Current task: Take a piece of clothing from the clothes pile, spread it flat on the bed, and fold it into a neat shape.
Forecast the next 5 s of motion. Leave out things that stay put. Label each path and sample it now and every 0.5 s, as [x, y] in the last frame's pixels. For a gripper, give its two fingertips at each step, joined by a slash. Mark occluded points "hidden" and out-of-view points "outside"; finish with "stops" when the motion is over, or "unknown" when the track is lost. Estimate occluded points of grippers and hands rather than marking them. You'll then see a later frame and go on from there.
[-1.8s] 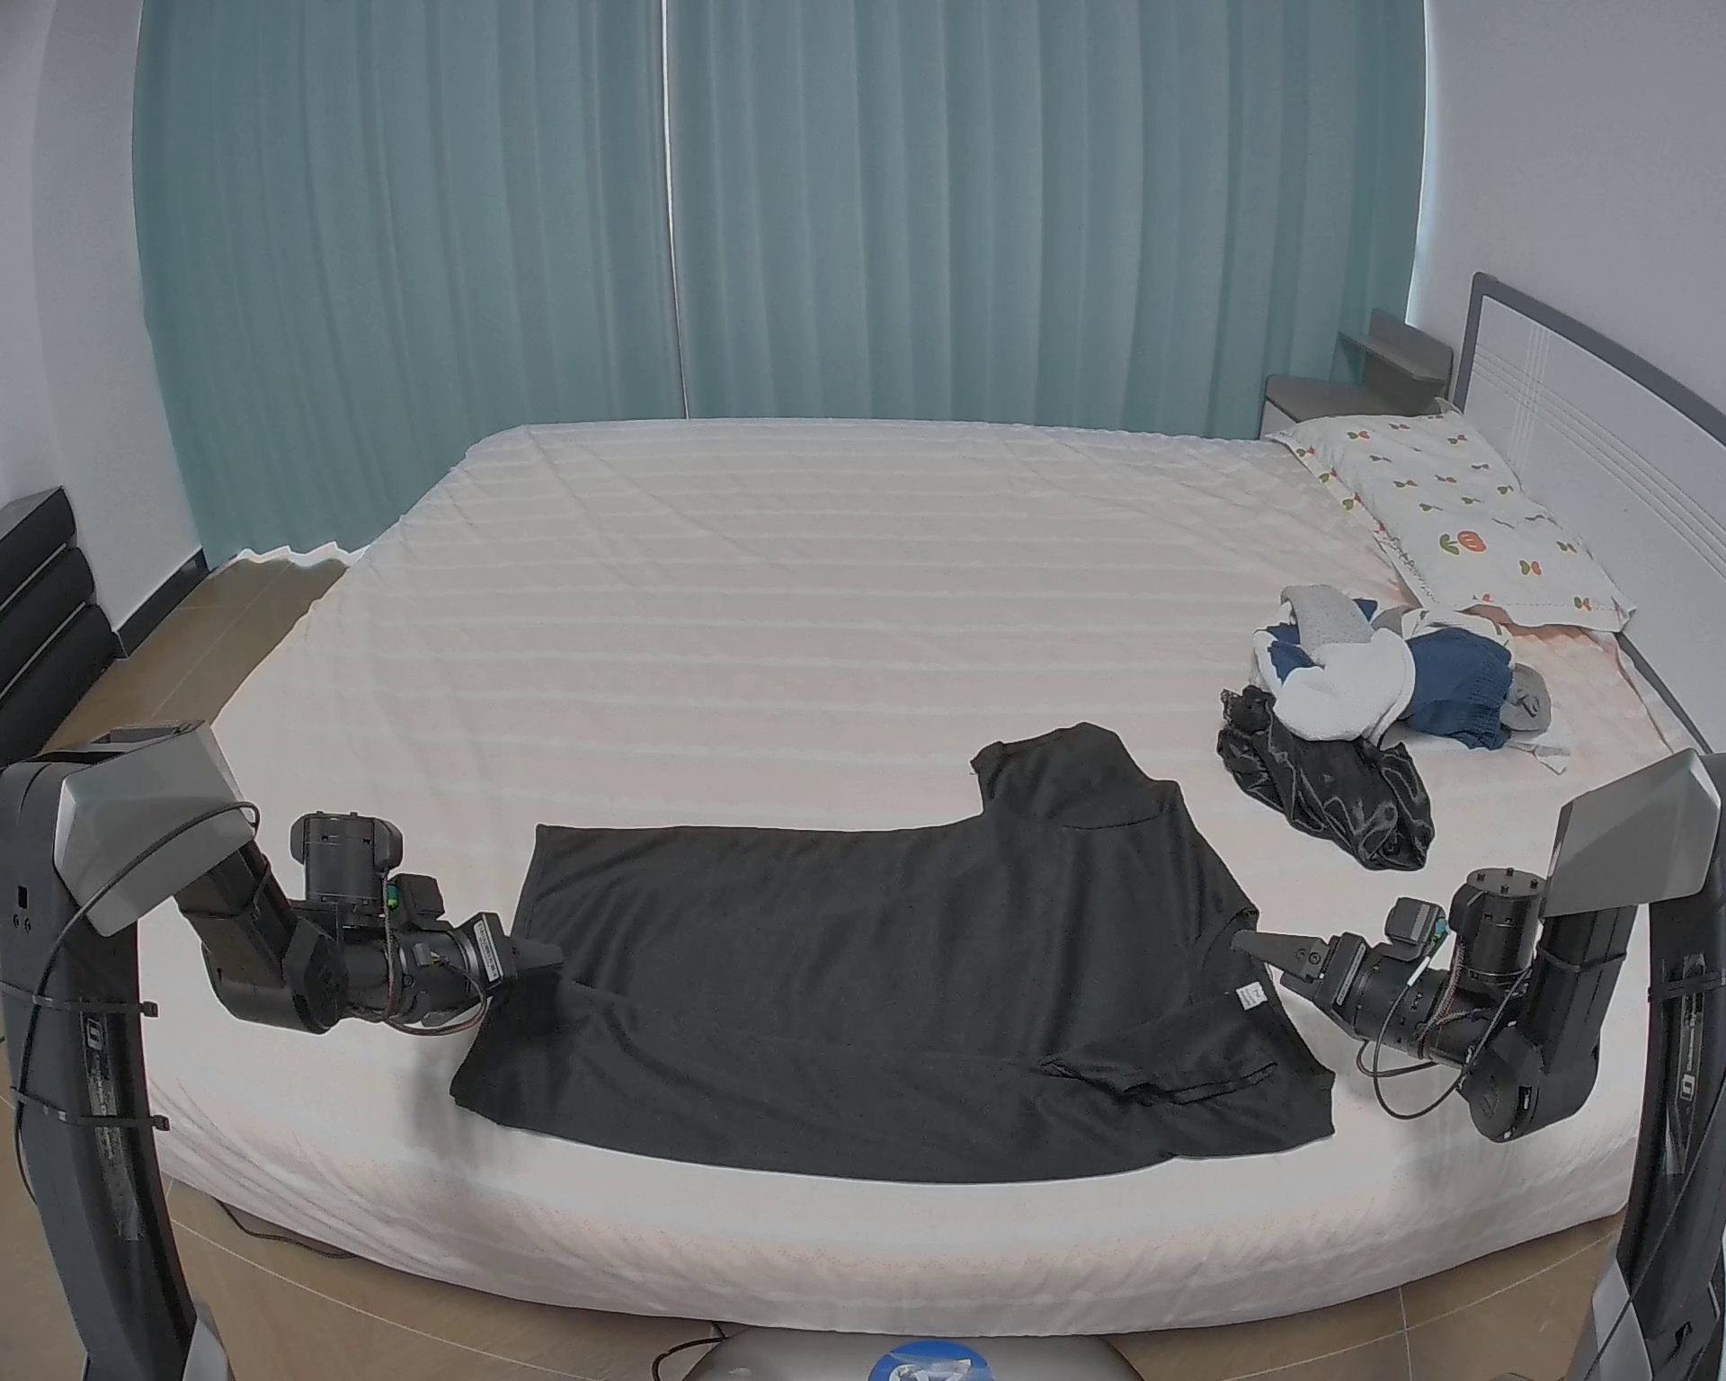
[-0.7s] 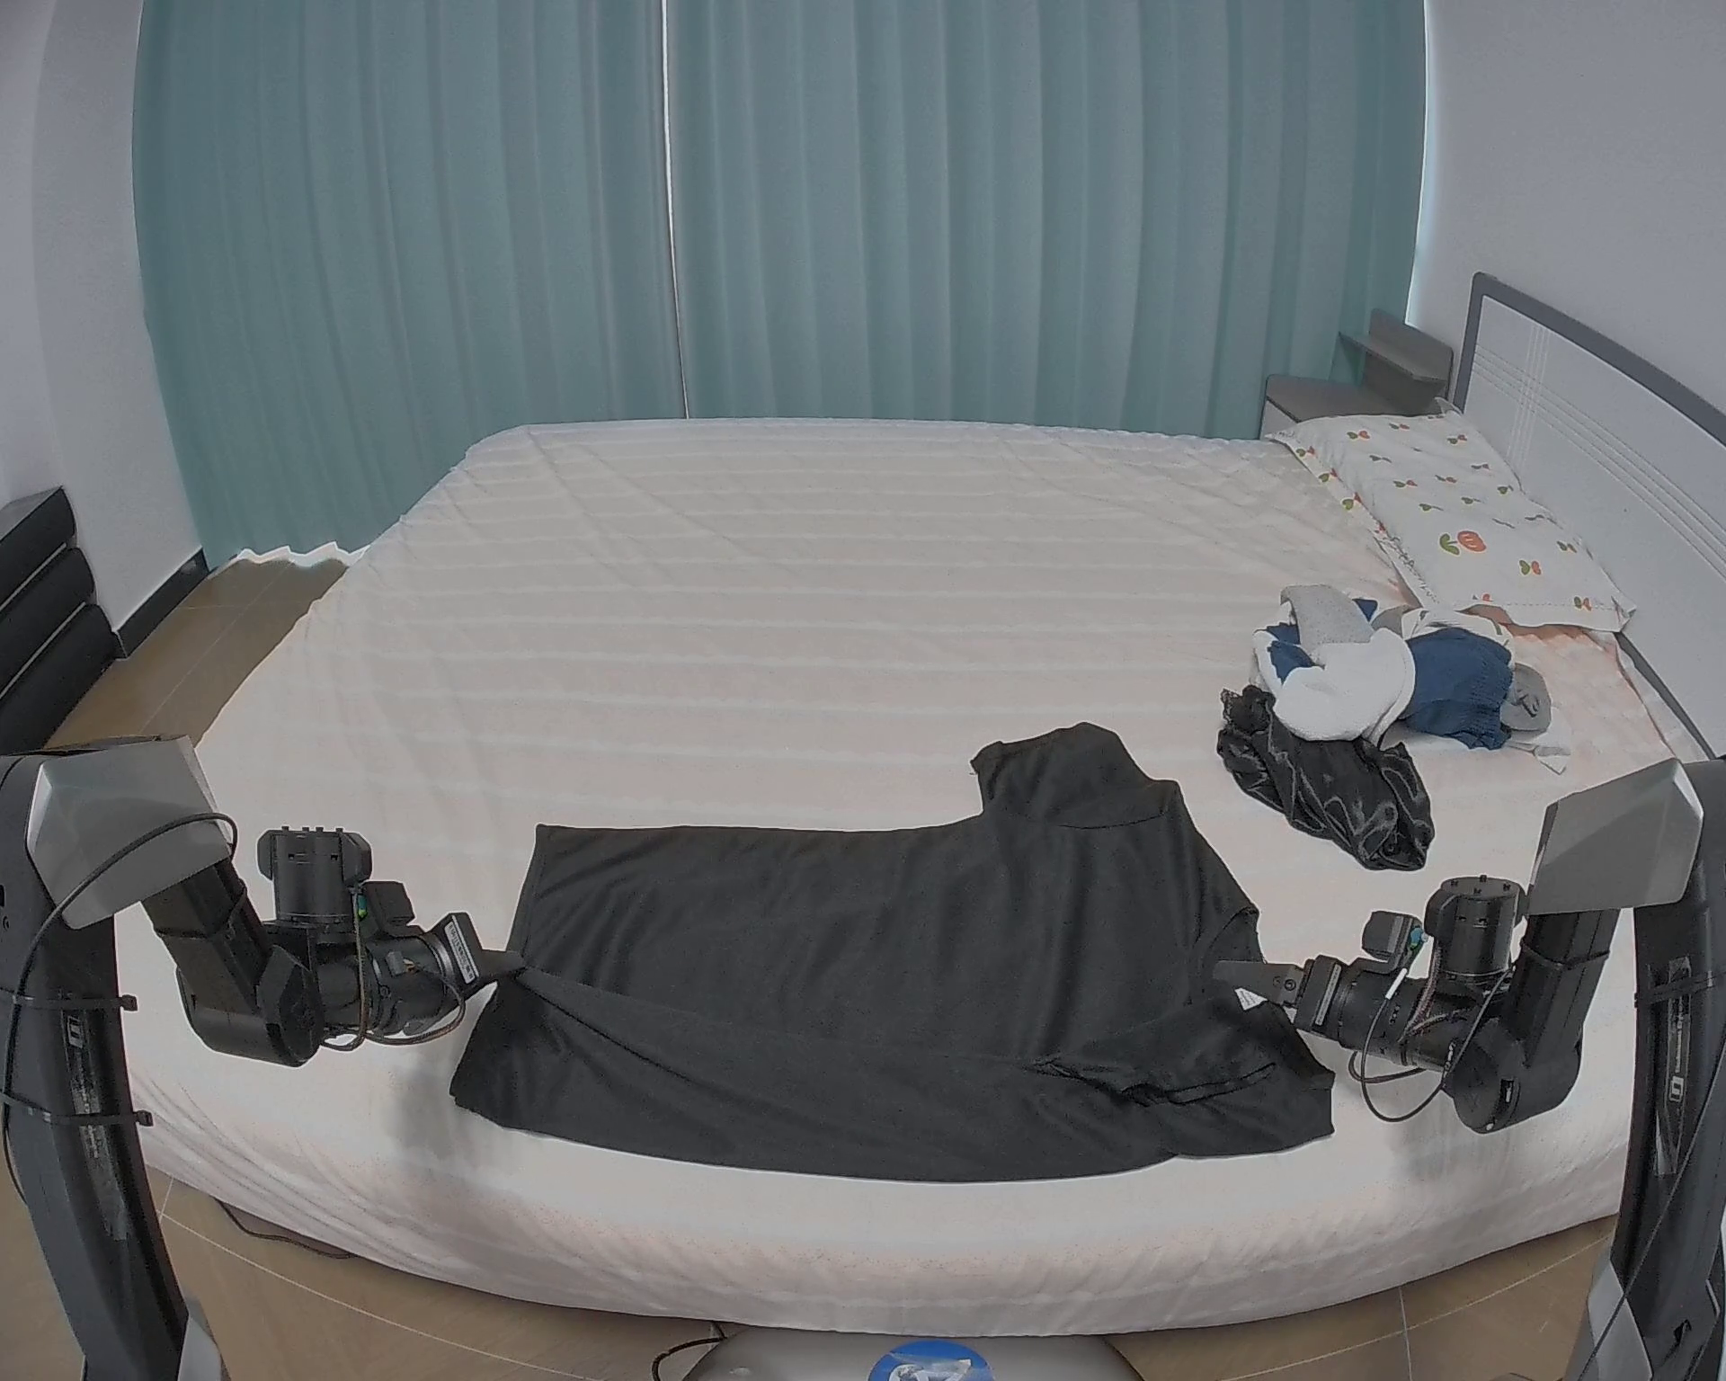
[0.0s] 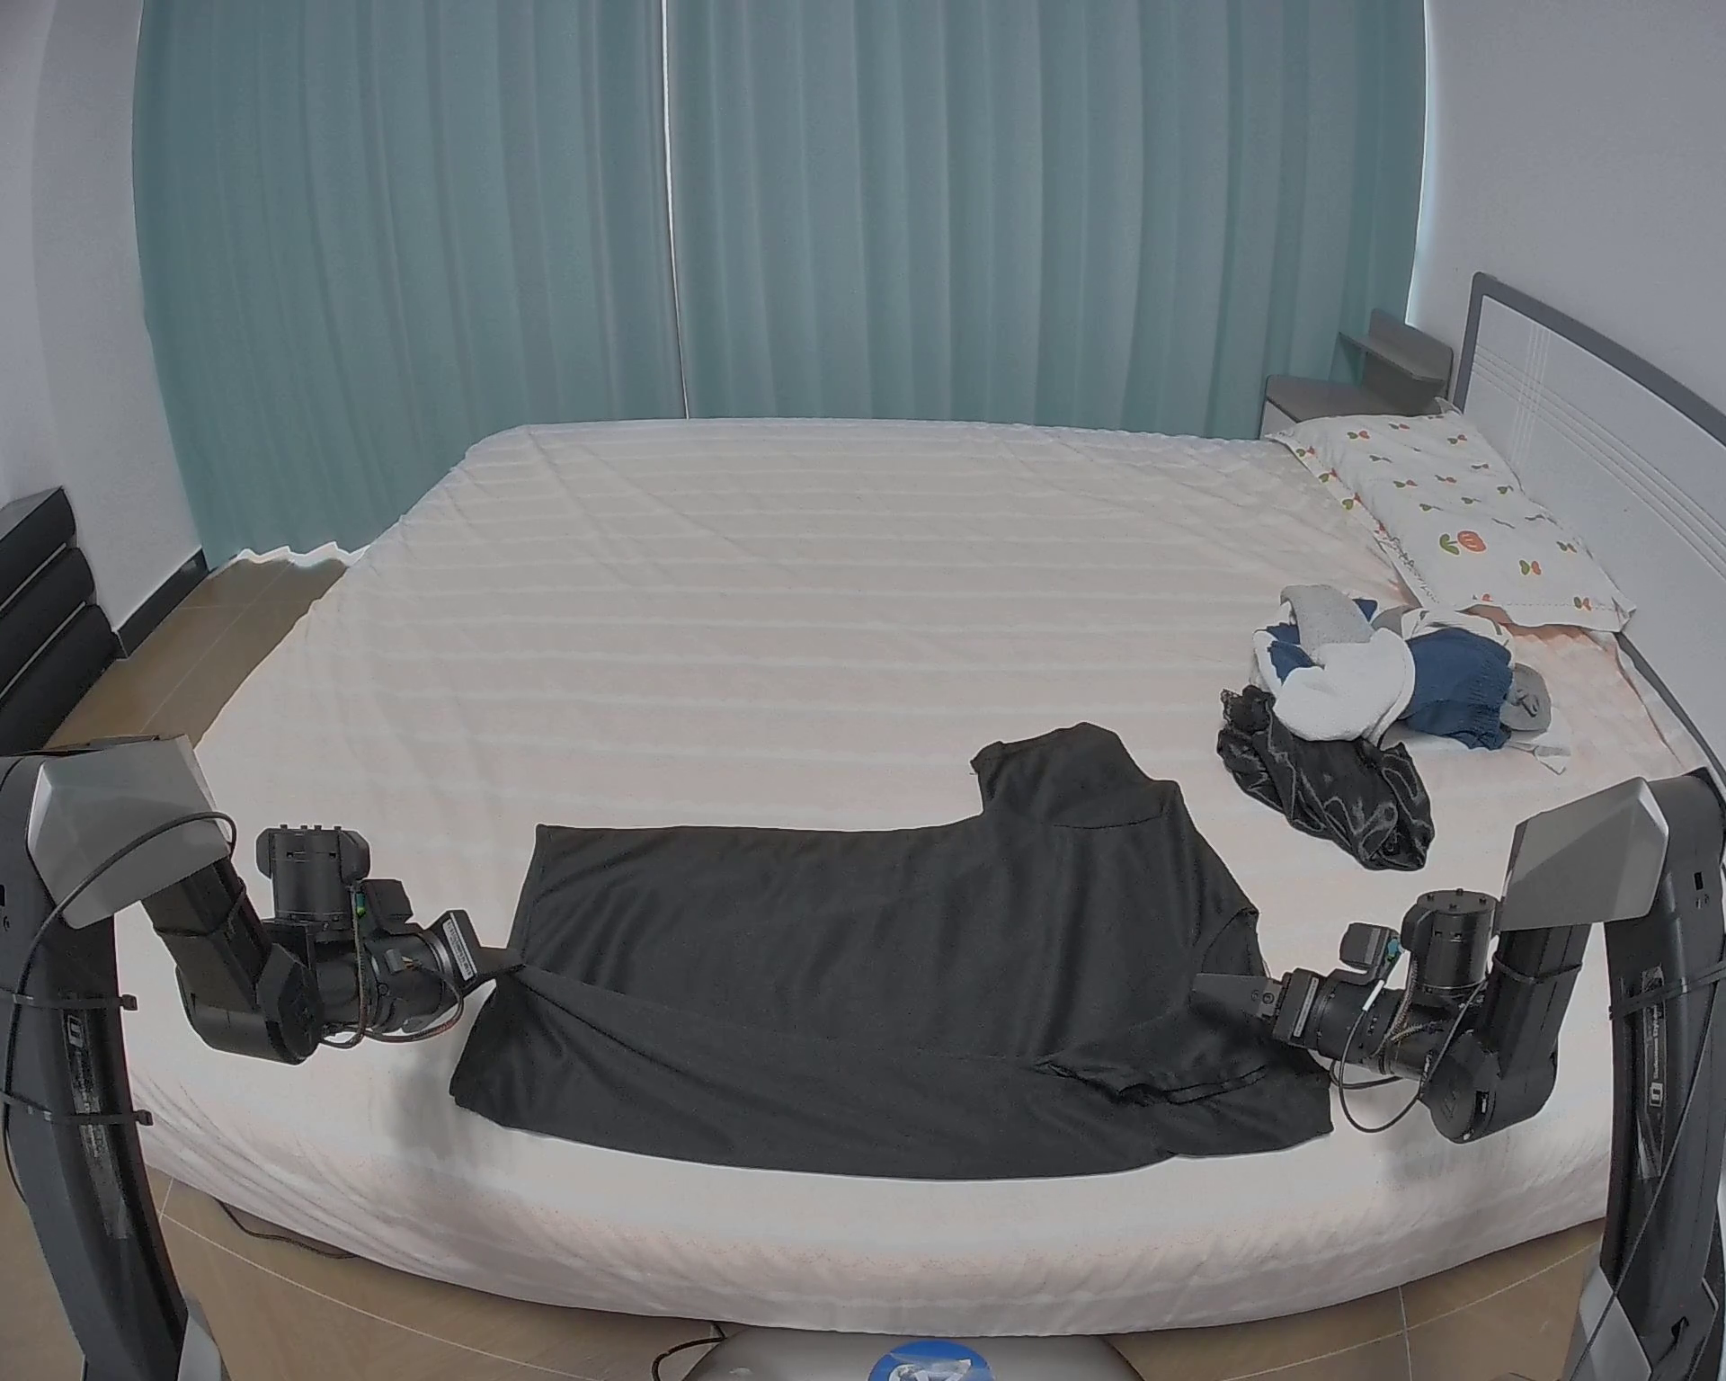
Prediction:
robot's left gripper: [514, 960]/[518, 957] [514, 961]/[519, 957] [515, 962]/[520, 958] [514, 961]/[518, 958] [508, 967]/[513, 964] [510, 982]/[516, 979] [492, 989]/[536, 967] [472, 984]/[546, 941] [469, 966]/[541, 918] [470, 928]/[533, 865] [482, 892]/[541, 820]
robot's right gripper: [1202, 971]/[1257, 990] [1189, 974]/[1246, 990] [1203, 996]/[1231, 1004] [1241, 970]/[1244, 971] [1261, 934]/[1263, 936] [1250, 944]/[1253, 946] [1240, 956]/[1250, 962] [1249, 925]/[1298, 957] stops

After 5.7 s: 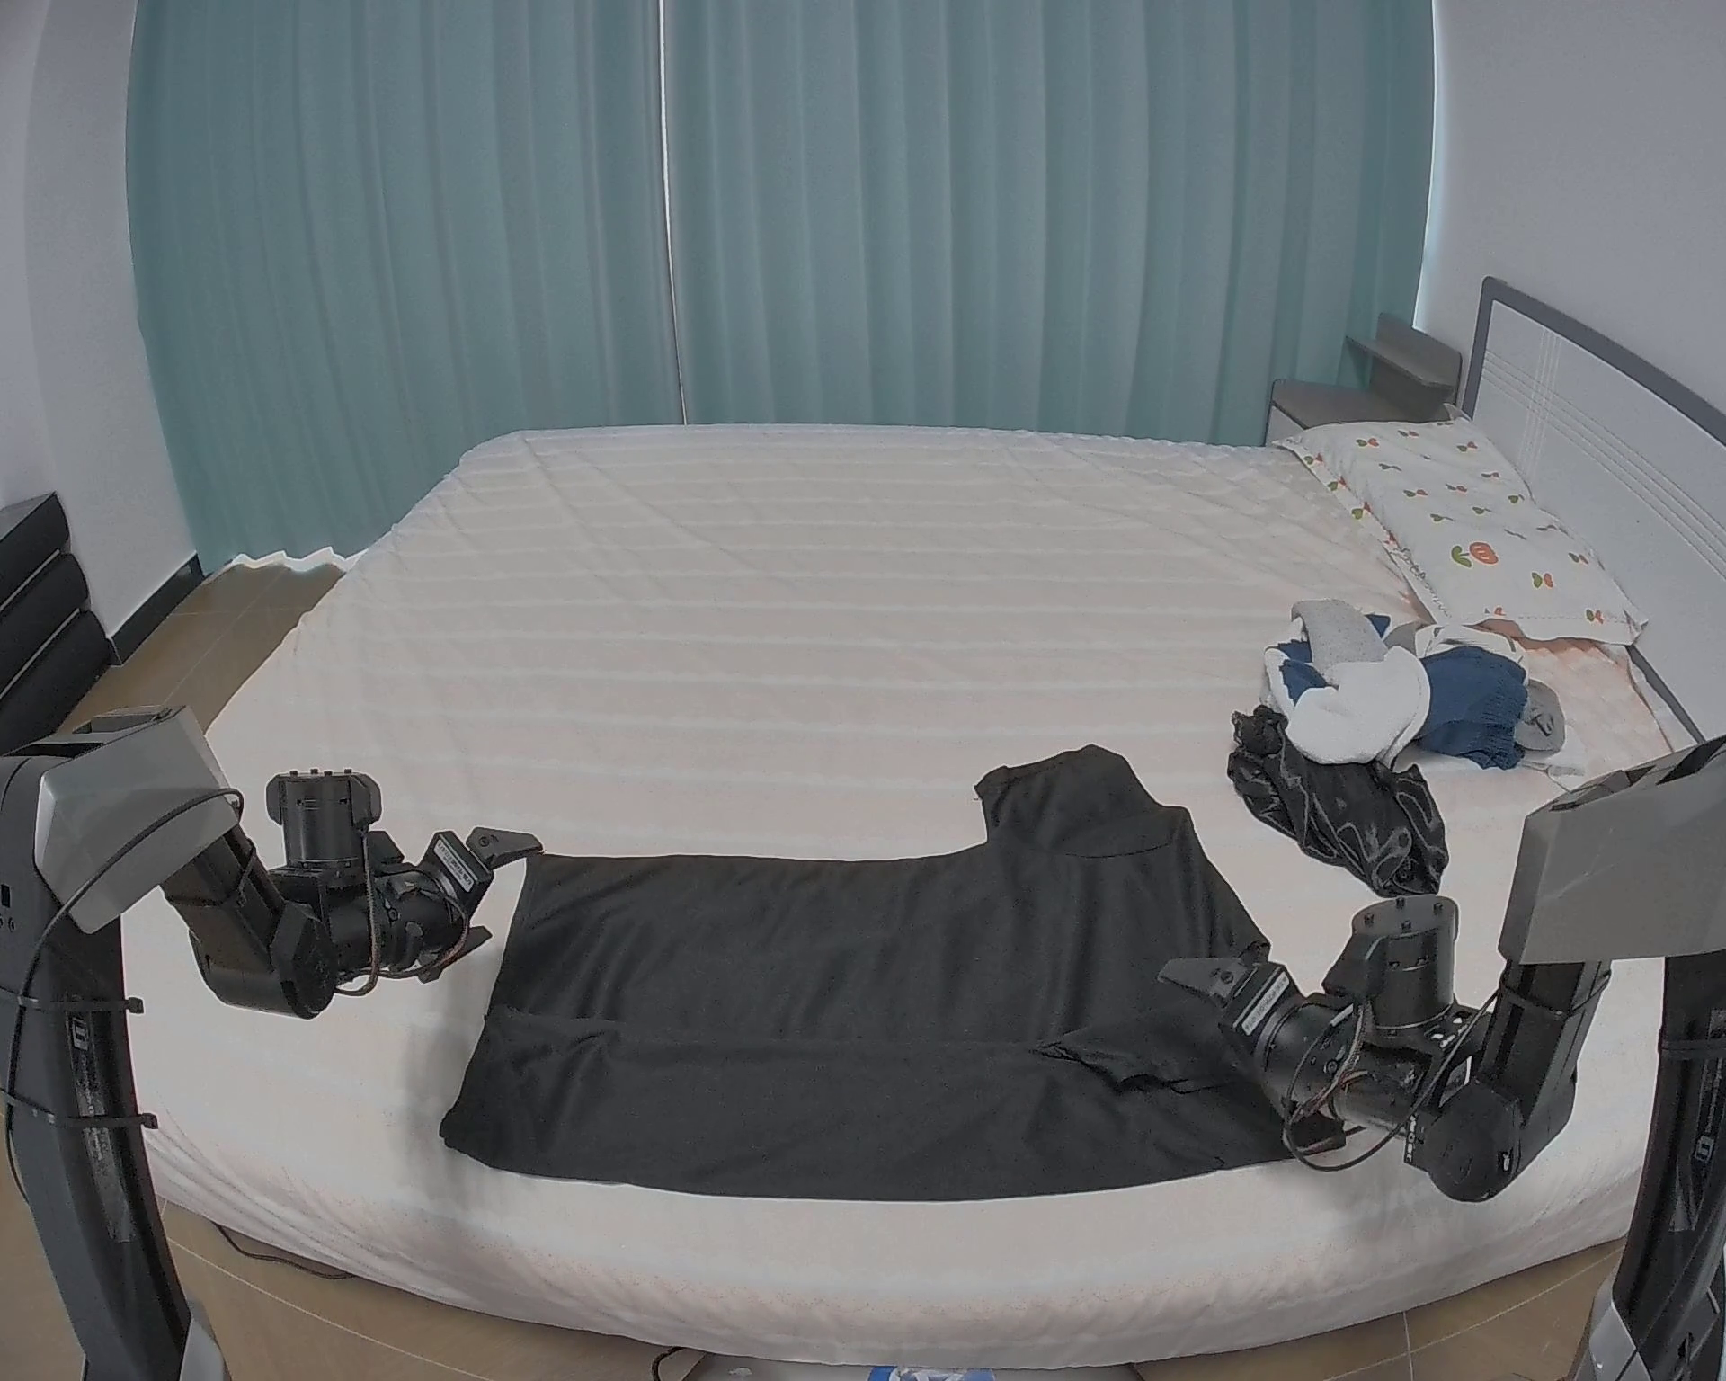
robot's right gripper: [1173, 960]/[1230, 1043] [1161, 1015]/[1225, 1092] [1158, 1000]/[1220, 1080] [1188, 1042]/[1191, 1046] [1204, 1058]/[1208, 1062] [1204, 1112]/[1210, 1117] [1196, 1075]/[1278, 1131] [1229, 978]/[1297, 1042] [1234, 1011]/[1258, 1031] [1267, 1004]/[1271, 1009] [1217, 901]/[1281, 964]

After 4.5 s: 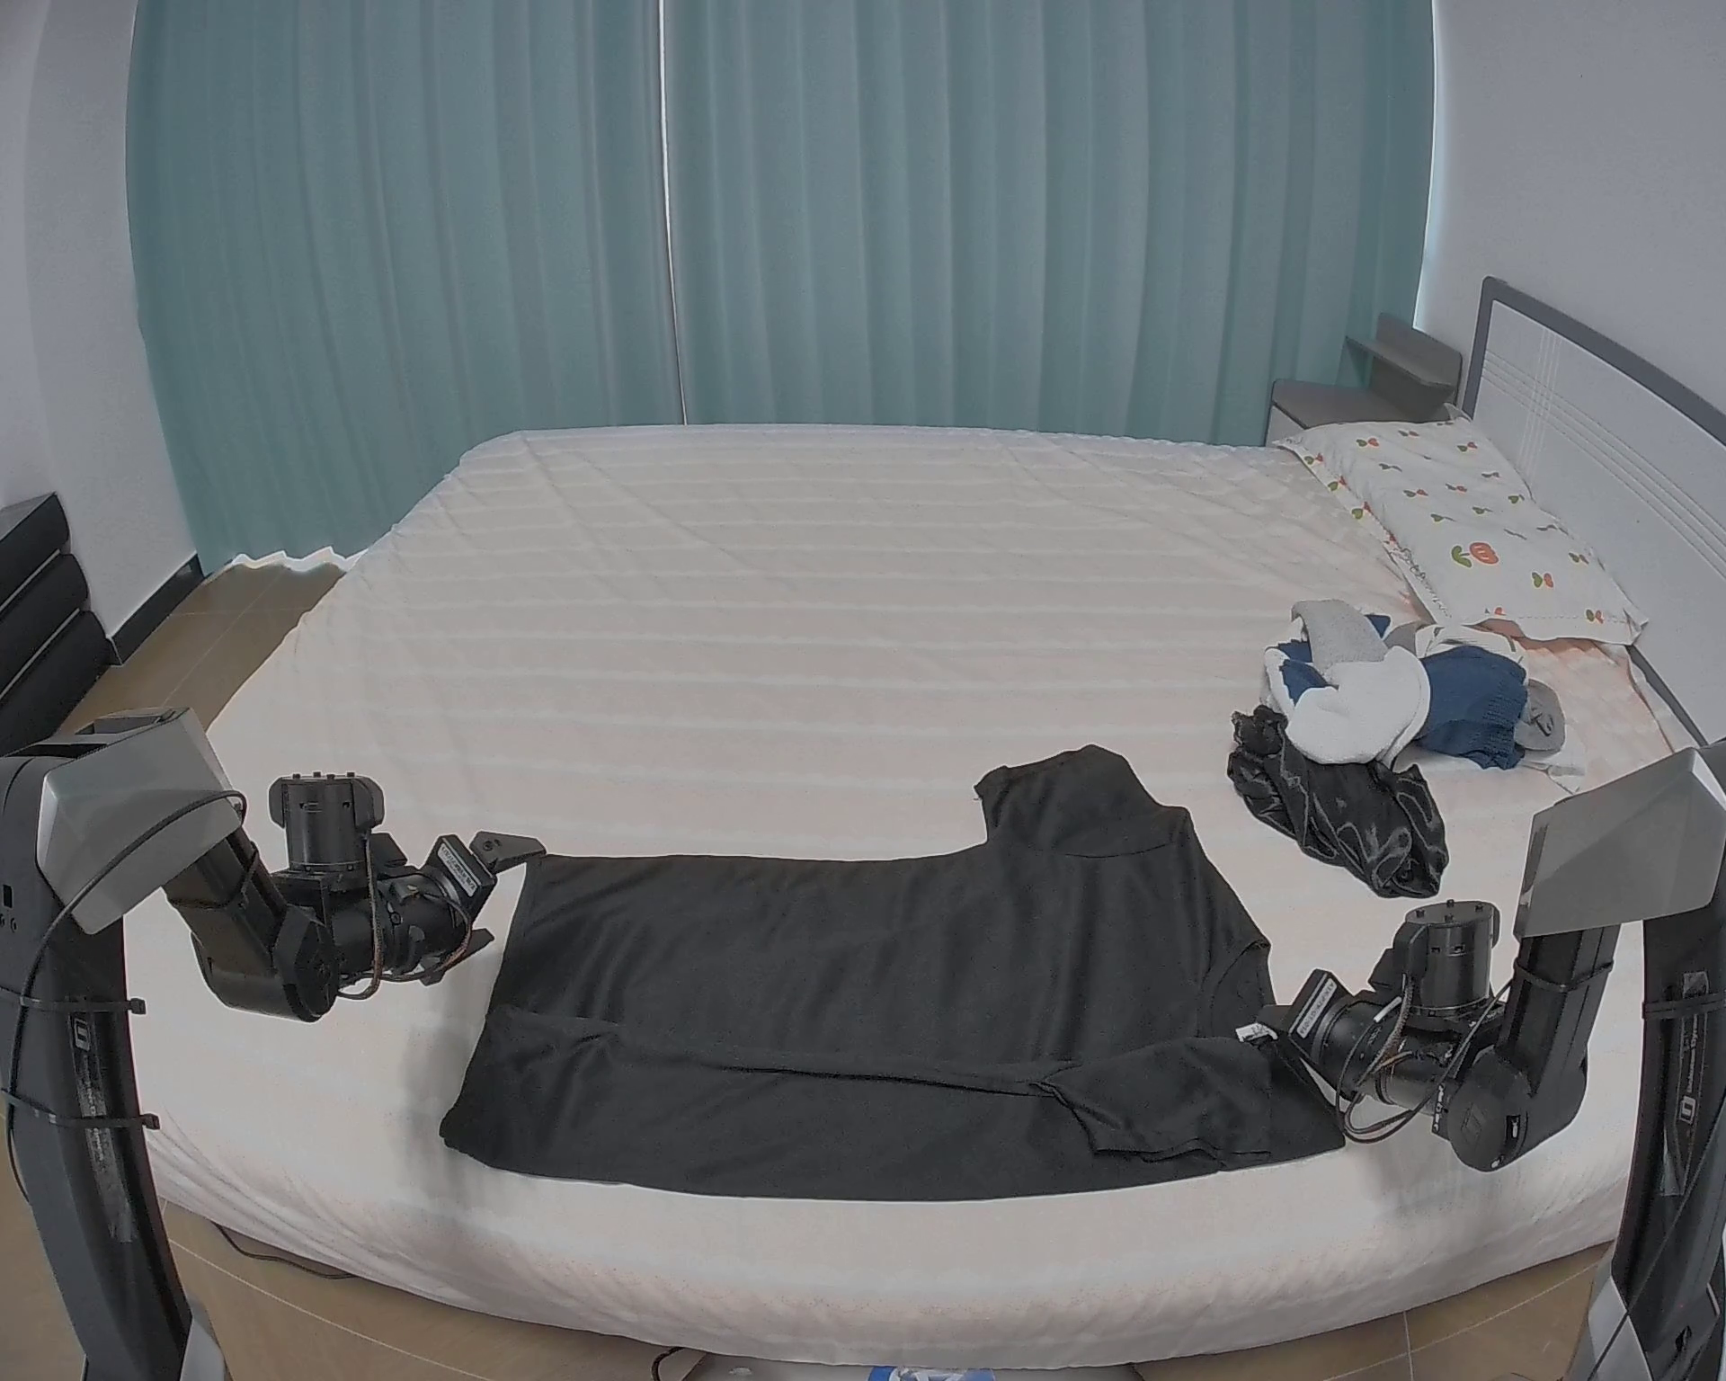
robot's left gripper: [490, 931]/[541, 849] [491, 927]/[542, 845] [503, 841]/[558, 761] [517, 866]/[584, 804] [553, 867]/[568, 854] [555, 866]/[558, 862] [550, 864]/[554, 860] [546, 861]/[550, 858] [538, 842]/[541, 838] [523, 822]/[526, 818] [509, 811]/[512, 806]
robot's right gripper: [1267, 1004]/[1271, 1009] [1217, 901]/[1281, 964] [1211, 843]/[1269, 907] [1207, 856]/[1265, 919] [1206, 838]/[1265, 901] [1176, 776]/[1250, 826] [1143, 773]/[1217, 814] [1171, 800]/[1180, 805] [1202, 778]/[1206, 781] [1227, 777]/[1231, 780] [1223, 788]/[1227, 791]

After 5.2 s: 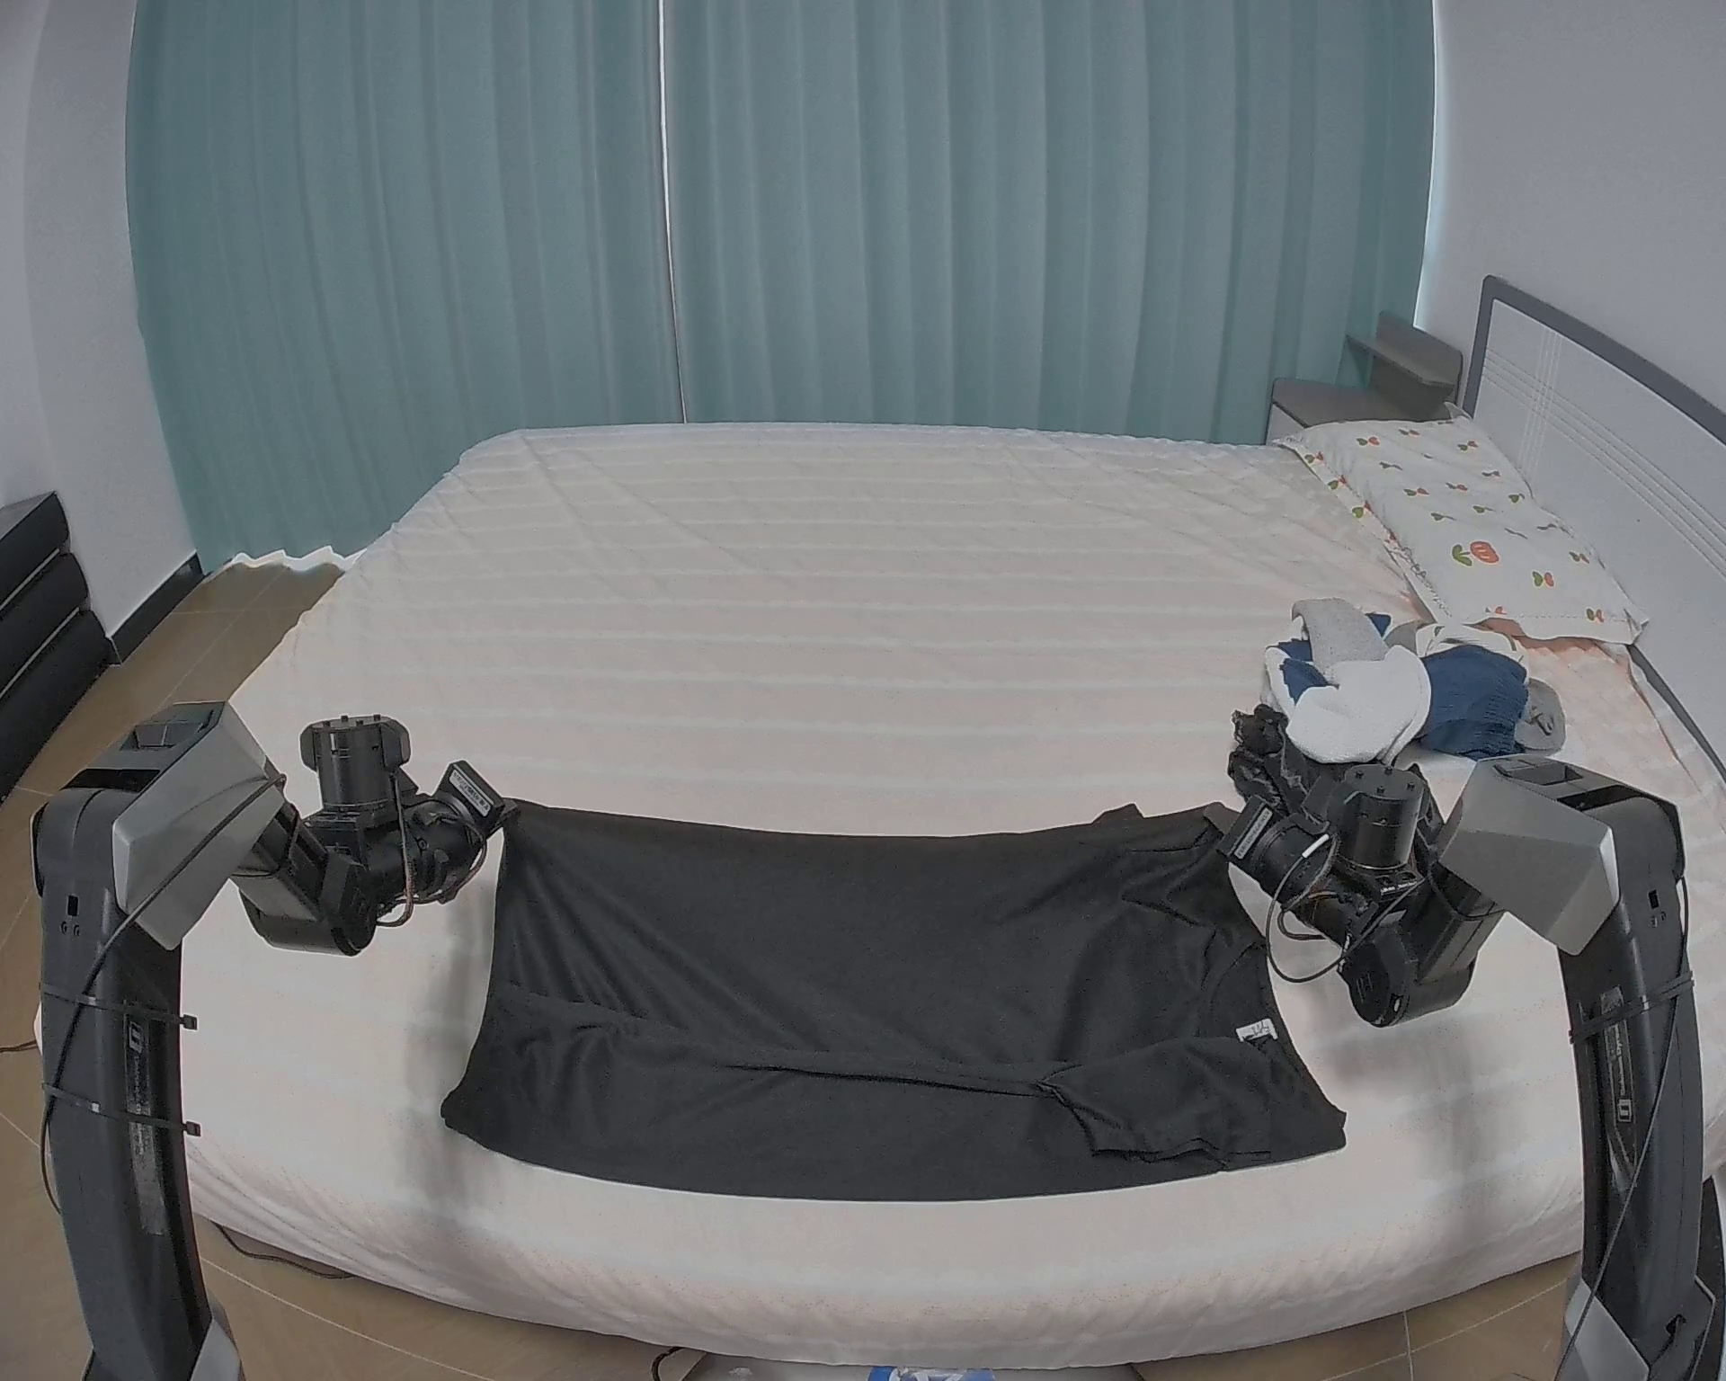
black T-shirt: [895, 1001] [895, 1001] [895, 1001] [898, 1003] [898, 1011] [898, 1020] [898, 1039] [898, 1049] stops
robot's left gripper: [510, 810]/[512, 806] [517, 822]/[520, 818] [517, 822]/[520, 818] [518, 832]/[521, 828] [517, 833]/[520, 829] [516, 842]/[519, 839] [515, 880]/[517, 877] [507, 899]/[509, 897] [505, 917]/[508, 915] [510, 958]/[514, 957] [499, 974]/[531, 966]
robot's right gripper: [1220, 800]/[1223, 802] [1219, 799]/[1222, 802] [1219, 798]/[1222, 800] [1237, 807]/[1240, 810] [1238, 838]/[1240, 841] [1252, 855]/[1254, 858] [1263, 905]/[1264, 907] [1260, 945]/[1262, 946] [1266, 960]/[1268, 961] [1260, 1006]/[1263, 1006] [1256, 1027]/[1264, 1029]

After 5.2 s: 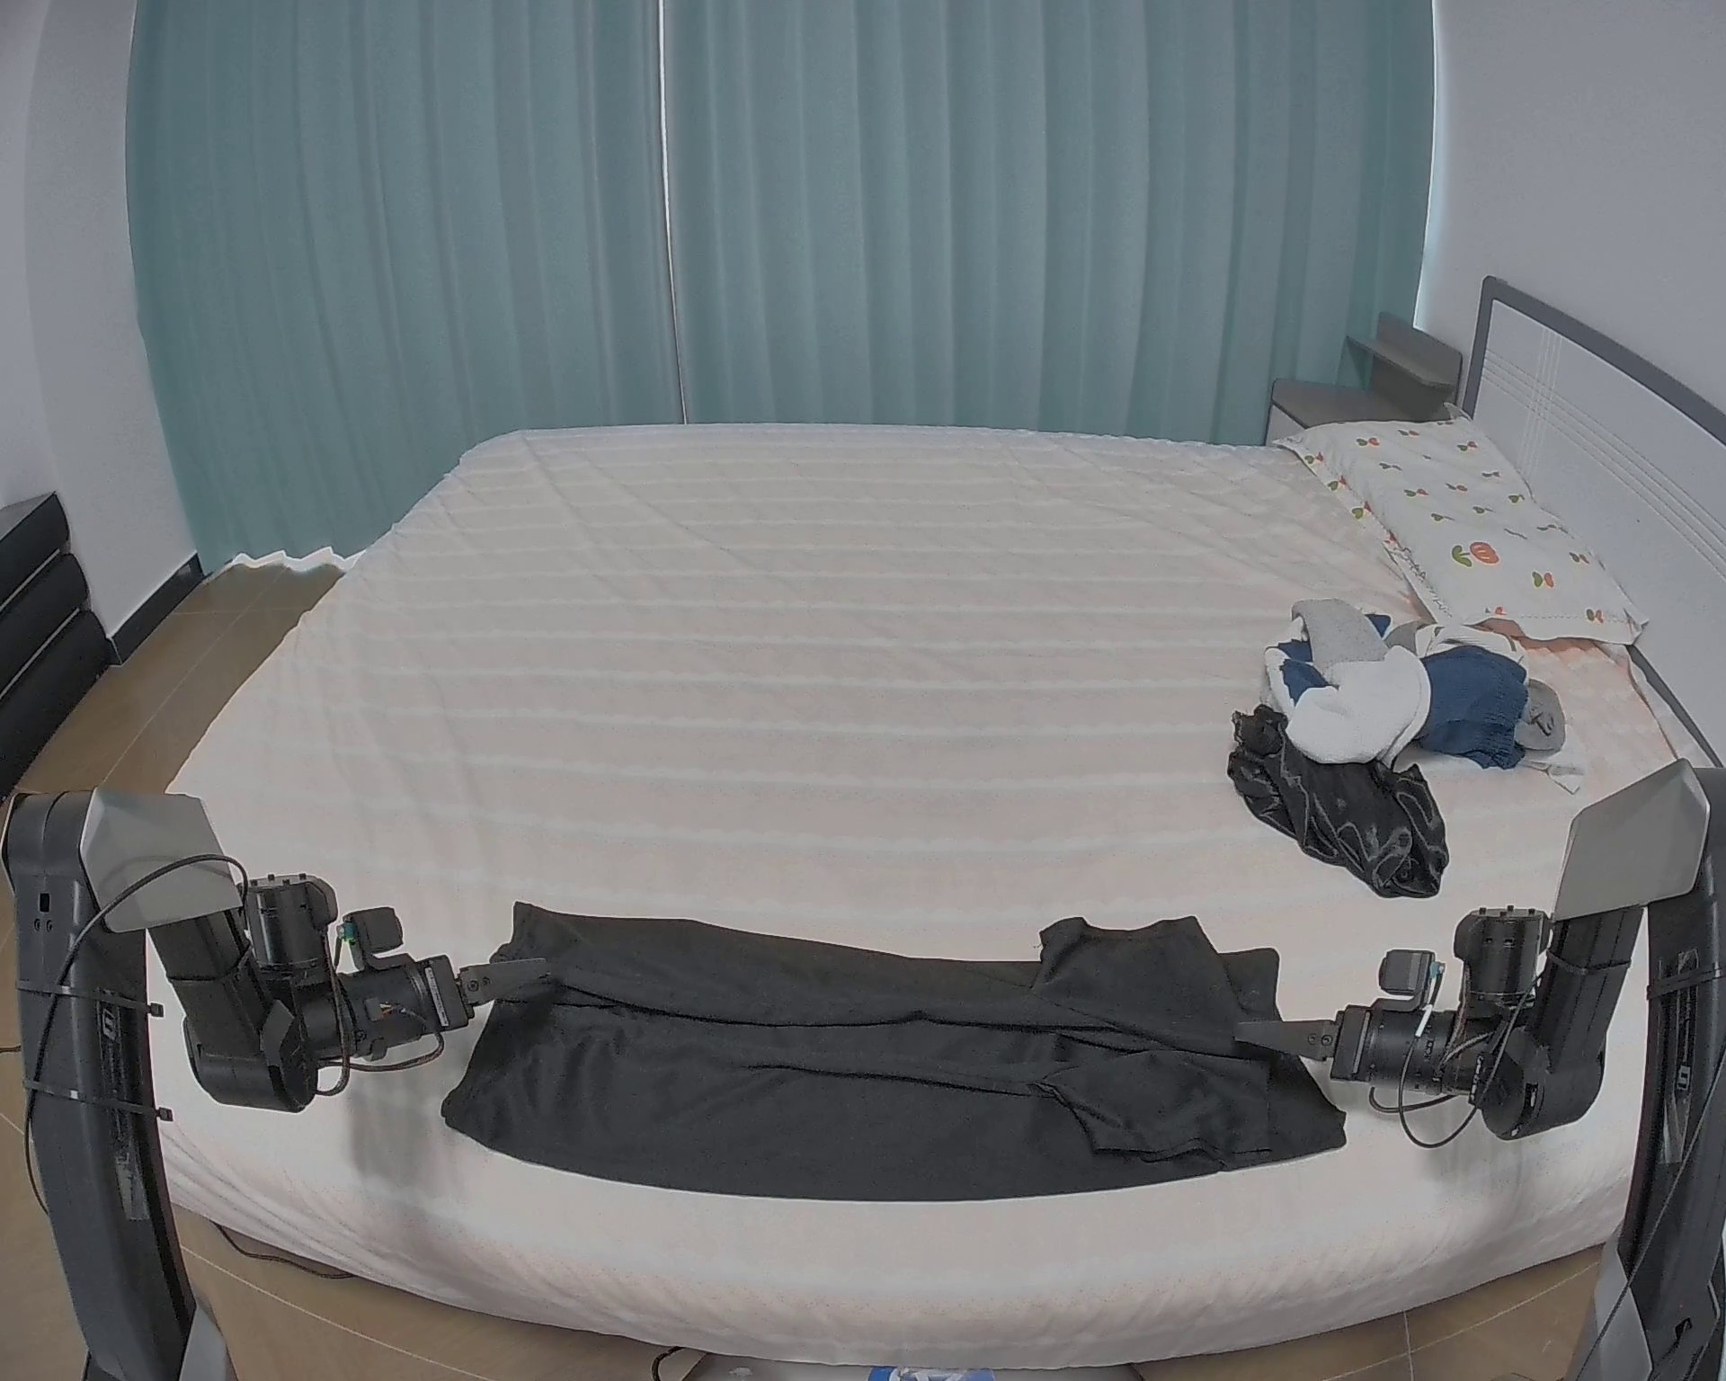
robot's left gripper: [486, 977]/[543, 963] [470, 932]/[514, 885] [500, 916]/[563, 856] [517, 927]/[583, 867] [539, 902]/[543, 899] [530, 901]/[534, 897] [521, 896]/[525, 892] [523, 898]/[527, 895] [493, 926]/[557, 865] stops
robot's right gripper: [1247, 1018]/[1282, 1024] [1277, 950]/[1313, 970] [1260, 924]/[1293, 960] [1249, 926]/[1288, 964] [1232, 921]/[1277, 960] [1249, 925]/[1253, 929] [1270, 869]/[1273, 872] [1273, 866]/[1276, 870] [1262, 826]/[1304, 881] [1200, 887]/[1255, 927] [1237, 942]/[1240, 943]

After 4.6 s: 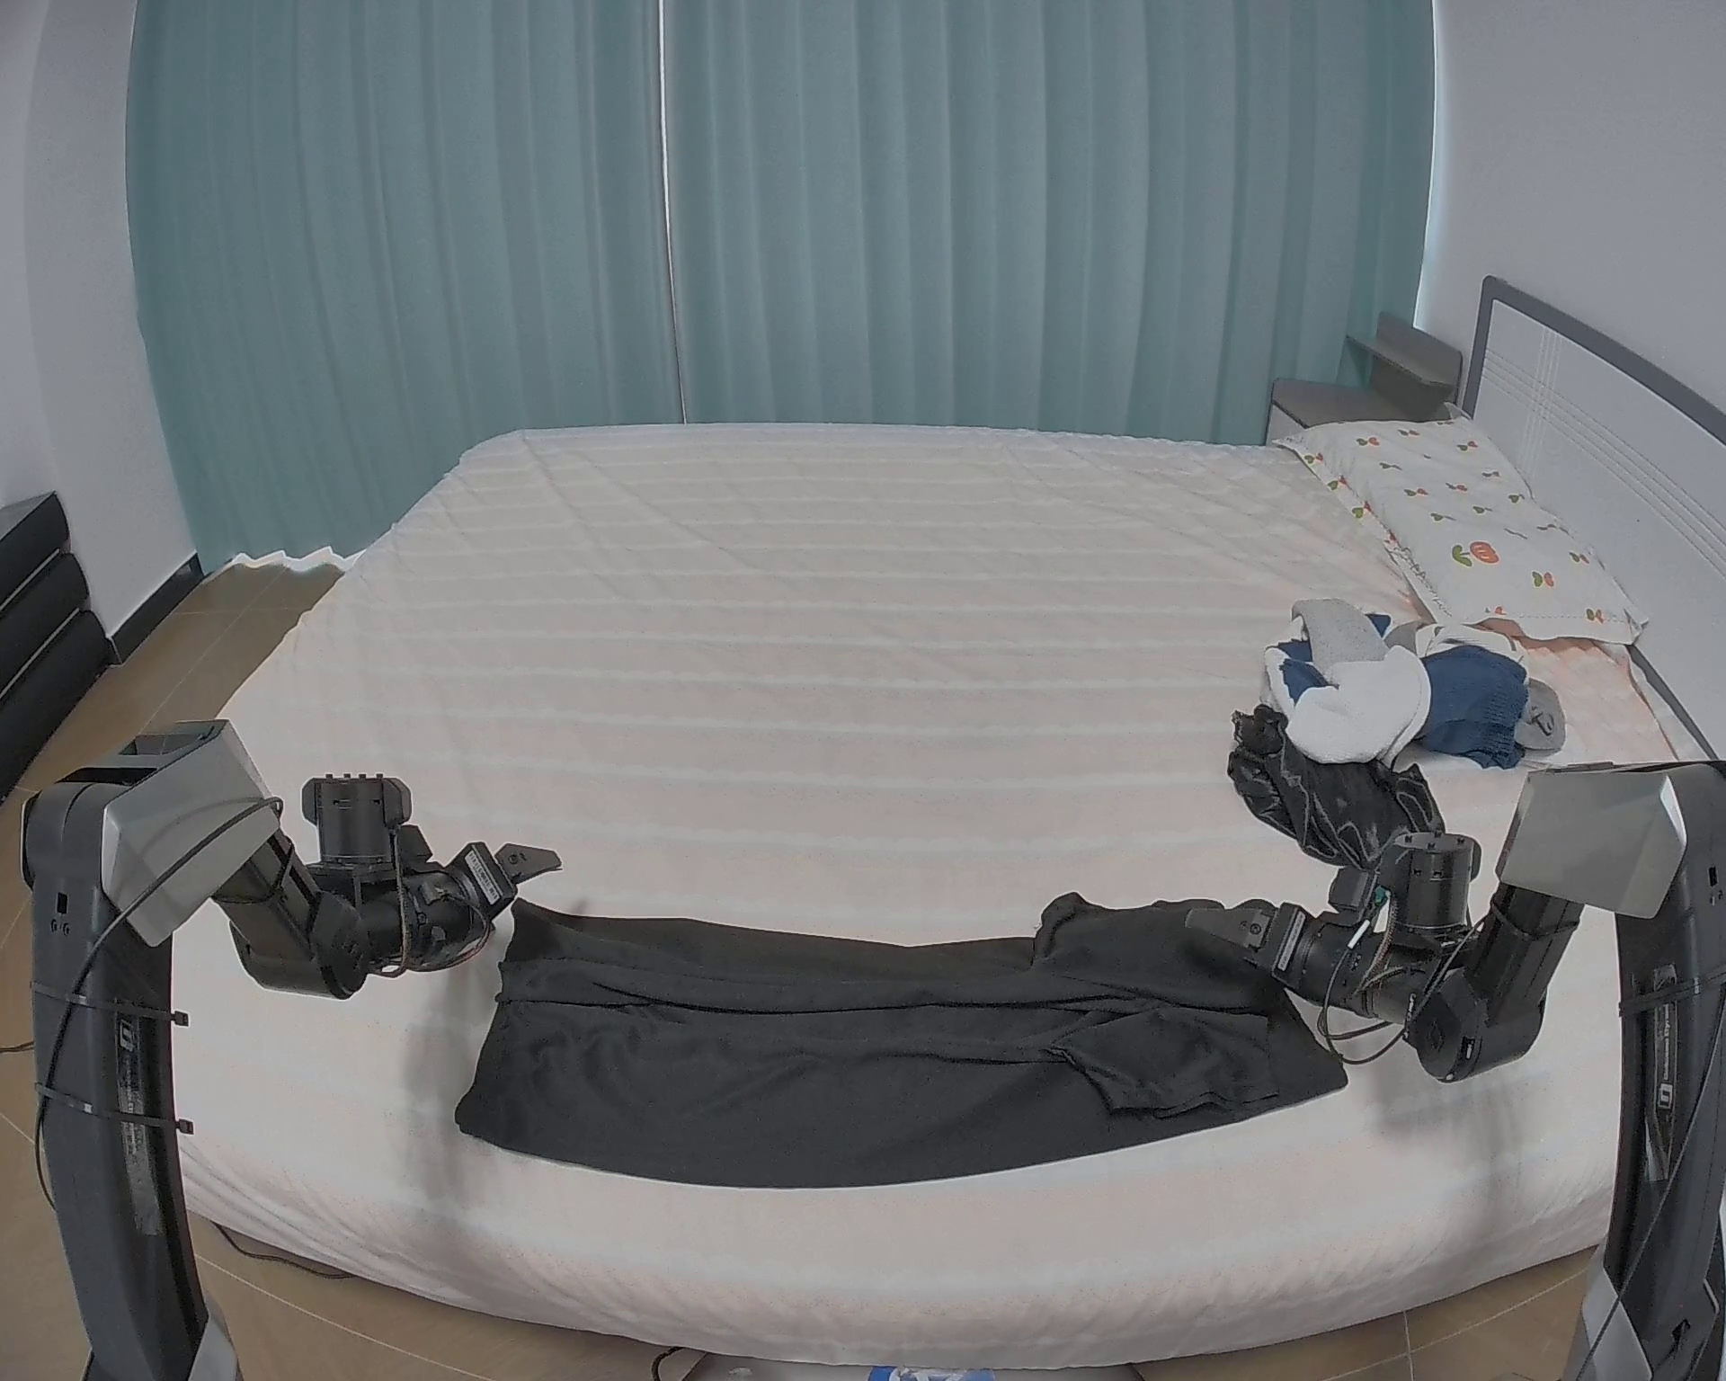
black T-shirt: [901, 1044] [901, 1044] [901, 1044] [901, 1044] [901, 1001] [901, 988] [901, 985] [901, 982] [901, 982] [900, 984] [897, 1004]
robot's left gripper: [492, 921]/[556, 860] [491, 920]/[555, 859] [488, 913]/[552, 851] [481, 901]/[547, 835] [464, 1016]/[523, 925] [488, 1075]/[567, 991] [499, 1077]/[585, 1004] [513, 1054]/[559, 1022] [530, 1040]/[535, 1035] [516, 1038]/[522, 1033] [501, 1066]/[507, 1062]
robot's right gripper: [1197, 907]/[1252, 942] [1244, 939]/[1247, 941] [1257, 932]/[1275, 940] [1246, 866]/[1308, 902] [1255, 919]/[1312, 994] [1226, 935]/[1273, 1023] [1232, 961]/[1283, 1045] [1215, 997]/[1277, 1070] [1200, 984]/[1247, 1034] [1229, 1029]/[1234, 1033] [1258, 1068]/[1263, 1072]

